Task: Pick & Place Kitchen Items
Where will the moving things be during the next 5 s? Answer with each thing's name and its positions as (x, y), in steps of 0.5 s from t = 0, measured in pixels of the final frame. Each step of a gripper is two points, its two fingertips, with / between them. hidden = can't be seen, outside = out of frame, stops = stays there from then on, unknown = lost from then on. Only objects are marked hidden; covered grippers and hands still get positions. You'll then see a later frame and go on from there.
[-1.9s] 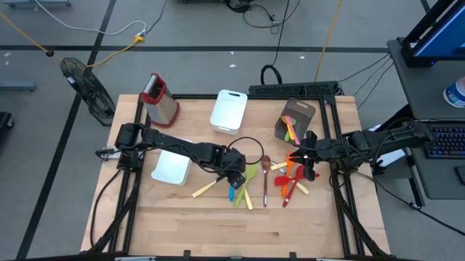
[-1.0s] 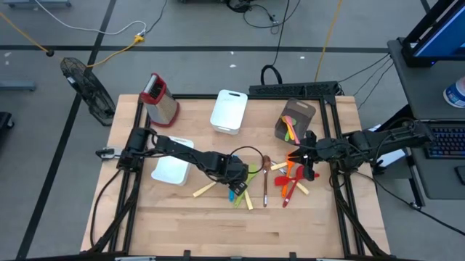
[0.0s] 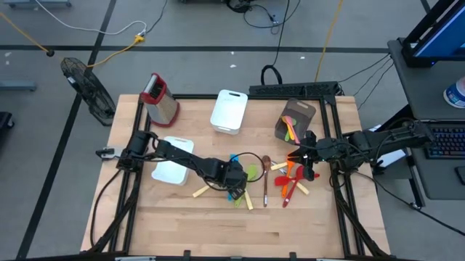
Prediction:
blue spatula: (232, 177) (234, 175) (235, 175) (235, 175) (235, 175) (235, 175) (235, 175) (237, 171) stops
cream-handled knife: (213, 184) (217, 183) (217, 183) (217, 183) (217, 183) (217, 183) (217, 183) (221, 175) (220, 174) stops
robot's left gripper: (226, 178)/(231, 183) (229, 181)/(229, 182) (230, 178)/(231, 178) (231, 177)/(232, 177) (231, 175)/(233, 178) (236, 171)/(239, 176) (235, 171)/(238, 176) (236, 169)/(236, 170) stops

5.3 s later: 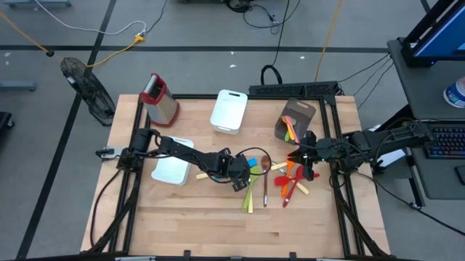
blue spatula: (237, 169) (236, 168) (234, 167) (232, 165) (232, 165) (232, 165) (231, 164) stops
robot's left gripper: (236, 168)/(237, 168) (236, 165)/(236, 166) (236, 163)/(237, 164) (236, 162)/(237, 164) (234, 160)/(235, 163) (233, 160)/(235, 164) (228, 159)/(231, 165) (225, 162)/(228, 166) (228, 164)/(228, 164) stops

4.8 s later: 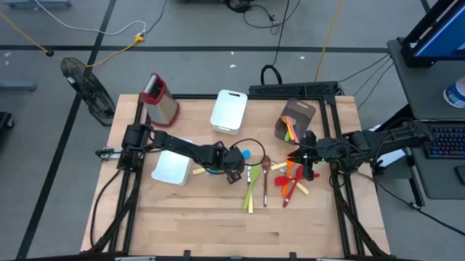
blue spatula: (229, 162) (228, 162) (229, 162) (229, 162) (230, 162) (229, 162) (221, 154) (235, 147) (252, 143) (259, 146) (265, 155)
robot's left gripper: (231, 164)/(231, 164) (232, 159)/(232, 159) (239, 157)/(241, 163) (239, 147)/(244, 159) (240, 155)/(242, 159) (241, 155)/(242, 157) (237, 143)/(237, 143) (257, 131)/(257, 132) (265, 130)/(265, 131) (271, 137)/(271, 138) (275, 148)/(275, 148)
robot's right gripper: (288, 159)/(288, 156) (288, 159)/(288, 156) (288, 159)/(288, 156) (288, 159)/(288, 156) (287, 159)/(288, 156) (287, 159)/(287, 156) (286, 159)/(287, 156) (279, 160)/(280, 157) (277, 159)/(277, 149) (271, 162)/(272, 147) (267, 159)/(267, 144)

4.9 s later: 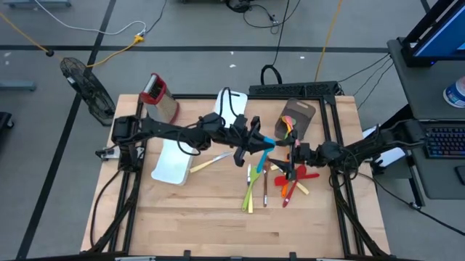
blue spatula: (265, 154) (267, 158) (262, 156) (264, 156) (266, 154) (267, 149) (267, 143) (269, 130) (278, 119) (285, 118) (293, 118)
robot's left gripper: (274, 145)/(274, 145) (276, 155)/(275, 156) (273, 155)/(273, 155) (274, 154)/(274, 154) (277, 154)/(277, 155) (277, 150)/(277, 151) (277, 133)/(277, 146) (259, 118)/(260, 136) (249, 143)/(250, 160) (236, 143)/(239, 158) (235, 130)/(242, 144)
robot's right gripper: (268, 159)/(269, 143) (259, 161)/(259, 146) (259, 164)/(259, 149) (259, 164)/(259, 149) (257, 162)/(257, 151) (257, 156)/(257, 155) (257, 152)/(257, 151) (260, 141)/(260, 140) (273, 124)/(272, 124) (283, 129)/(282, 130) (289, 119)/(289, 120)

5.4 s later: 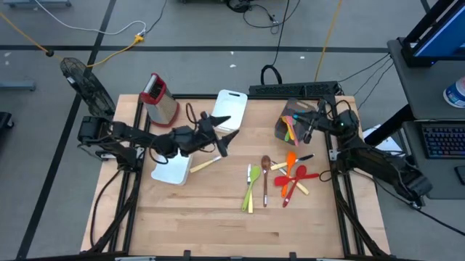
blue spatula: (299, 117) hidden hidden hidden (289, 126) stops
robot's right gripper: (293, 113)/(292, 116) (293, 116)/(293, 119) (294, 115)/(292, 122) (291, 118)/(290, 125) (289, 122)/(289, 126) (295, 124)/(295, 124) (291, 138)/(291, 138) (289, 159)/(289, 159) (303, 174)/(303, 174) (313, 184)/(313, 184) (310, 183)/(313, 182)

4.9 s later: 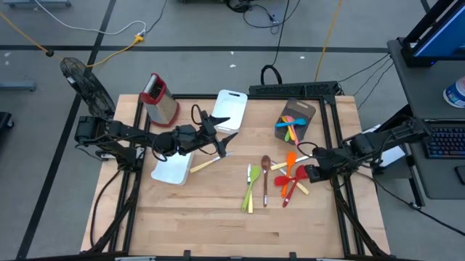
robot's right gripper: (311, 182)/(313, 182) (302, 181)/(309, 181) (292, 188)/(296, 186) (293, 197)/(297, 197) (291, 193)/(295, 194) (284, 180)/(288, 182) (291, 181)/(298, 183) (293, 185)/(300, 187) (295, 183)/(302, 185) stops

